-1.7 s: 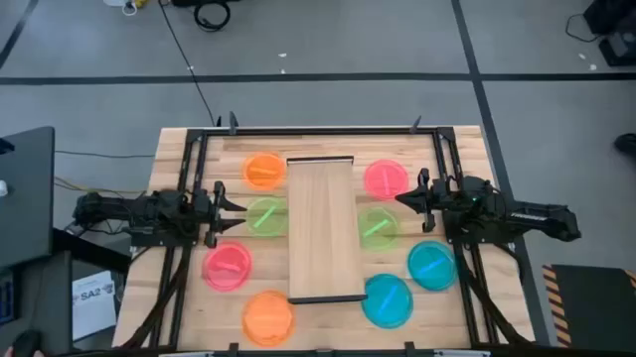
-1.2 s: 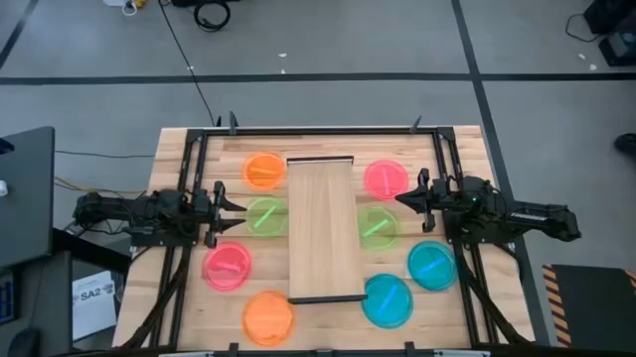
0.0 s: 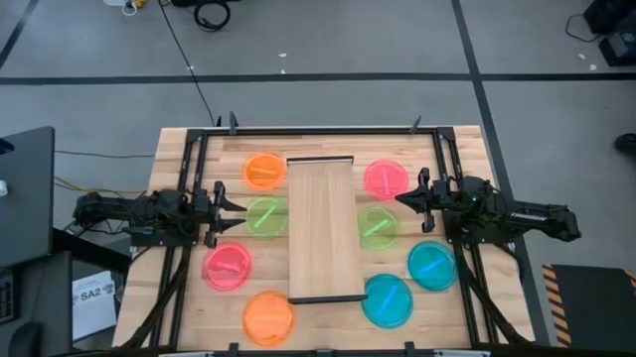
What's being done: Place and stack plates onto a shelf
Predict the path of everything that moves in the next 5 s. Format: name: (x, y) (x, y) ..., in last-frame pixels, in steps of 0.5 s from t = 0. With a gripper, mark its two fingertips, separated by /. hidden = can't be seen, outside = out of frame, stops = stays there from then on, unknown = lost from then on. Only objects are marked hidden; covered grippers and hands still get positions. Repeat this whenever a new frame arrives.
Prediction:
robot's left gripper: (247, 210)/(246, 220) (247, 210)/(246, 220) (247, 210)/(246, 220) (244, 204)/(243, 214) (231, 172)/(233, 180) (214, 141)/(220, 147) (225, 120)/(232, 126) (236, 137)/(243, 139) (236, 150)/(242, 153) (237, 156)/(243, 159) (240, 165)/(246, 167)

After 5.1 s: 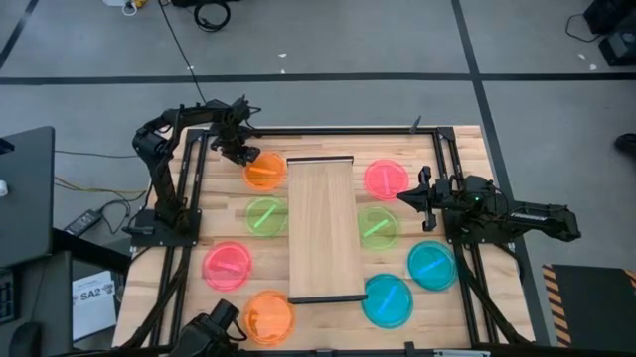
orange plastic plate: (263, 172) (261, 170) (260, 171) (256, 163) (250, 153) (245, 152) (249, 172) (272, 186) (301, 193) (317, 195) (321, 191)
robot's left gripper: (241, 165)/(247, 167) (243, 166)/(244, 166) (243, 166)/(243, 166) (236, 153)/(236, 153) (226, 141)/(226, 141) (220, 147)/(220, 147) (224, 165)/(224, 165) (249, 176)/(249, 176) (282, 186)/(282, 186) (292, 189)/(292, 189) (295, 186)/(296, 186)

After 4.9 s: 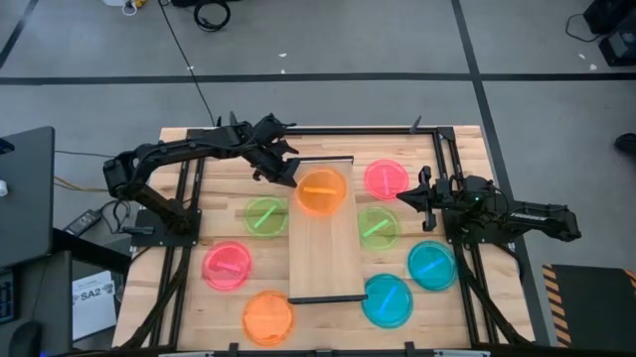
robot's left gripper: (295, 186)/(296, 186) (294, 184)/(296, 184) (292, 182)/(297, 183) (288, 173)/(292, 174) (273, 184)/(276, 189) (276, 198)/(278, 204) stops
robot's right gripper: (397, 195)/(397, 194) (397, 195)/(397, 194) (397, 195)/(397, 194) (399, 192)/(398, 192) (406, 190)/(405, 184) (419, 185)/(418, 180) (407, 206)/(410, 203) (402, 209)/(406, 206) (401, 204)/(405, 201) (397, 213)/(401, 211) (395, 214)/(399, 212)

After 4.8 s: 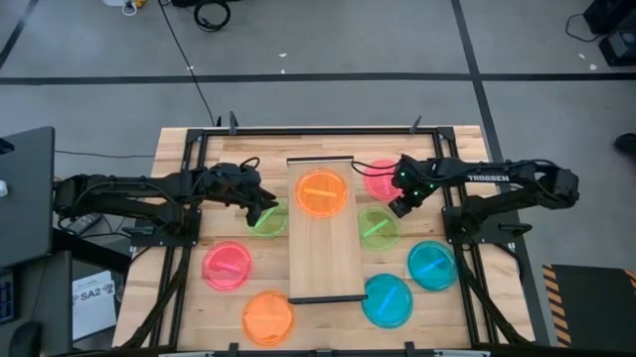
green plastic plate: (377, 228) (378, 228) (379, 228) (383, 230) (394, 229) (405, 218) (399, 197) (378, 193) (345, 227) (332, 244) (326, 251)
robot's right gripper: (395, 212)/(399, 210) (392, 219)/(396, 216) (393, 218)/(395, 217) (397, 219)/(398, 219) (415, 219)/(415, 219) (421, 204)/(421, 204) (420, 178)/(420, 178) (396, 182)/(396, 182) (359, 211)/(359, 211) (346, 228)/(346, 228) (342, 230)/(342, 230)

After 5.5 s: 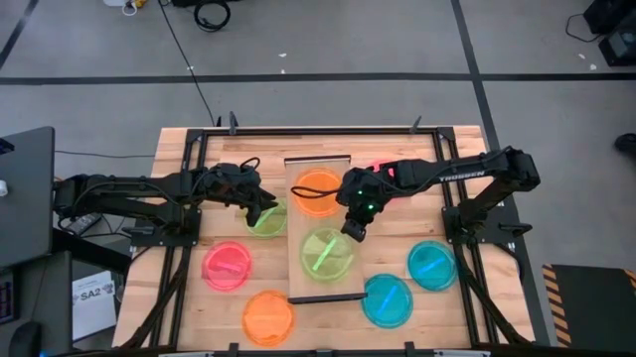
robot's left gripper: (276, 198)/(278, 204) (276, 198)/(278, 204) (276, 198)/(278, 204) (276, 198)/(278, 204) (276, 198)/(278, 204) (276, 203)/(277, 209) (275, 209)/(276, 215) (270, 221)/(269, 228) (239, 231)/(240, 238) (229, 234)/(229, 242) (225, 237)/(227, 244)
robot's right gripper: (342, 234)/(342, 233) (342, 234)/(342, 233) (341, 233)/(342, 232) (340, 231)/(342, 227) (336, 232)/(338, 228) (338, 230)/(339, 225) (356, 214)/(358, 209) (376, 190)/(378, 184) (385, 181)/(388, 176) (381, 191)/(384, 187) (382, 193)/(385, 189)

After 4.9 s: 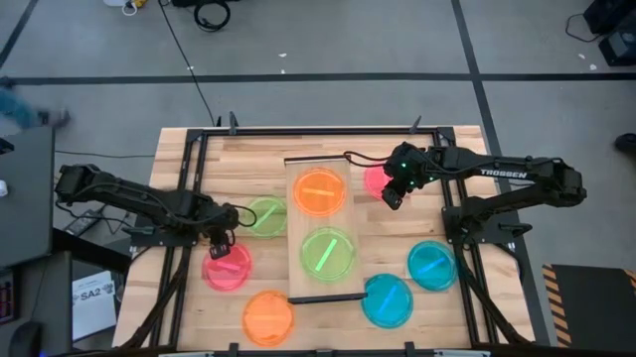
pink plastic plate: (227, 266) (227, 266) (232, 266) (234, 267) (238, 261) (242, 254) (253, 240) (275, 218) (297, 201) (312, 190) (317, 188)
robot's left gripper: (226, 237)/(228, 243) (226, 240)/(228, 247) (228, 244)/(229, 246) (228, 245)/(228, 246) (230, 246)/(231, 246) (229, 236)/(229, 237) (239, 216)/(239, 216) (251, 198)/(251, 198) (280, 182)/(280, 182) (294, 173)/(294, 173) (296, 171)/(296, 171)

